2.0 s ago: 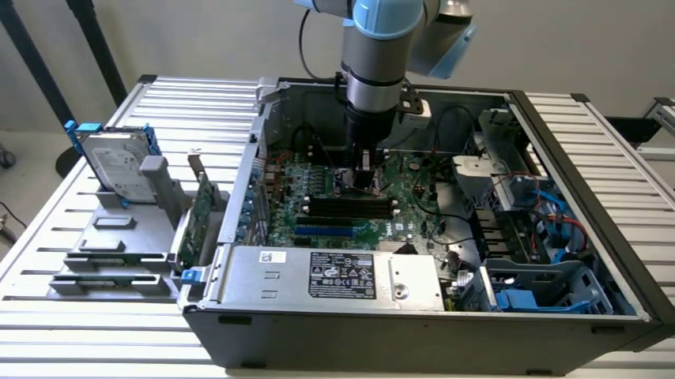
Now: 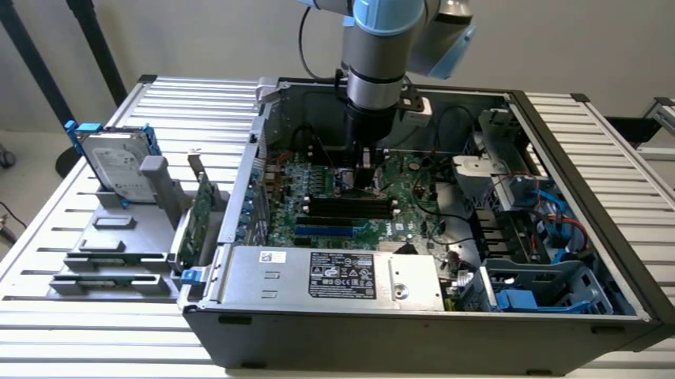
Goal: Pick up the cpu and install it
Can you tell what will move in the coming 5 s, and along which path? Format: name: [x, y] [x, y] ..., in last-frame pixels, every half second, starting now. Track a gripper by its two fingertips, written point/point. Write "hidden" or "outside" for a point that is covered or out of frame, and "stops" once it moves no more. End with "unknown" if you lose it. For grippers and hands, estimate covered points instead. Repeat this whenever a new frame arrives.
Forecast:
gripper: [359, 192]/[358, 171] [359, 191]/[359, 170] [360, 188]/[359, 167] [357, 185]/[356, 165] [349, 180]/[349, 170] [342, 174]/[342, 173] stops

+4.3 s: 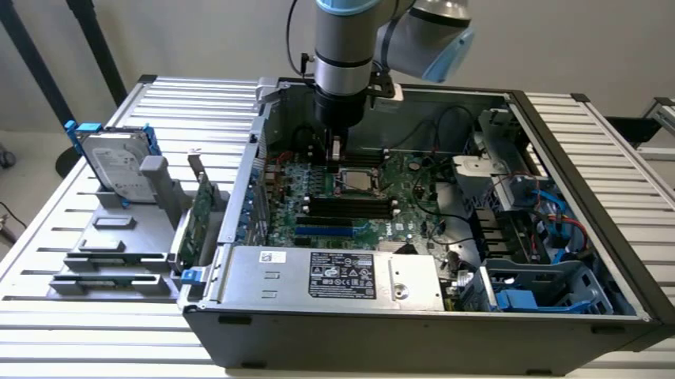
gripper: [333, 173]/[333, 173] [335, 173]/[335, 173] [345, 169]/[345, 169] [358, 164]/[358, 164] [372, 159]/[372, 159] [386, 157]/[386, 157] [399, 156]/[399, 156] [412, 155]/[412, 155] [414, 158]/[414, 158] [413, 162]/[413, 162] [411, 163]/[410, 163]

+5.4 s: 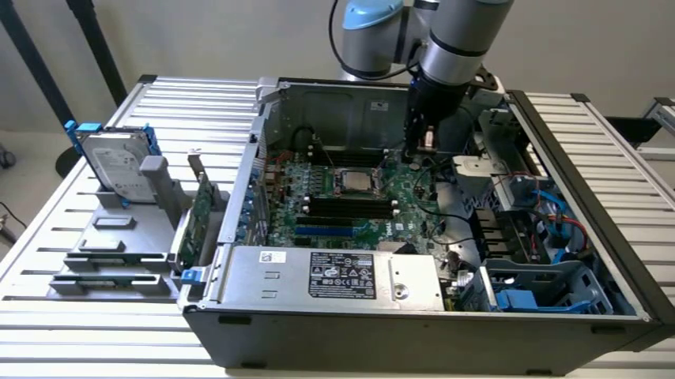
metal CPU socket load plate: [383, 169] [381, 169] [378, 168] [371, 168] [364, 174] [359, 179] stops
gripper: [407, 163]/[407, 163] [401, 162]/[401, 162] [393, 160]/[393, 160] [384, 159]/[384, 158] [374, 158]/[374, 158] [363, 158]/[363, 158] [352, 161]/[352, 160] [344, 166]/[344, 165] [341, 170]/[341, 170] [339, 173]/[339, 173] [339, 175]/[339, 175]

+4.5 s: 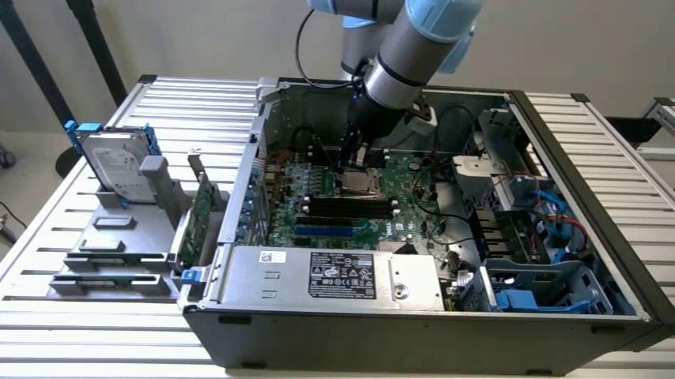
gripper: [339, 173]/[339, 173] [339, 175]/[339, 175] [339, 177]/[339, 177] [338, 179]/[338, 179] [338, 181]/[338, 180] [338, 182]/[338, 182] [338, 182]/[338, 182] [337, 179]/[337, 179] [337, 177]/[337, 177] [331, 176]/[331, 176] [323, 174]/[323, 173]

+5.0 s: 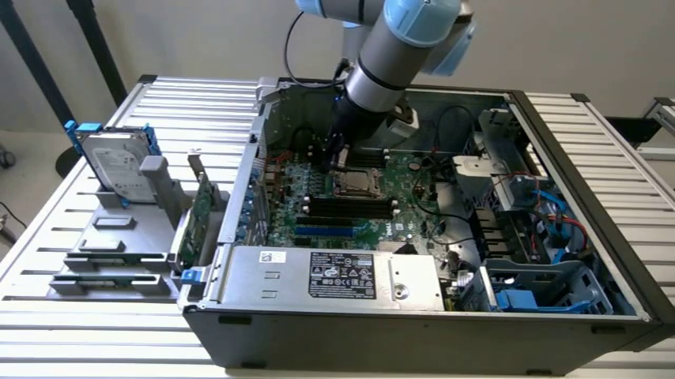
gripper: [323, 174]/[323, 173] [312, 171]/[312, 171] [302, 169]/[302, 169] [301, 168]/[301, 168] [301, 168]/[301, 168] [301, 168]/[301, 168] [301, 168]/[301, 168] [302, 166]/[302, 166] [304, 164]/[304, 164] stops

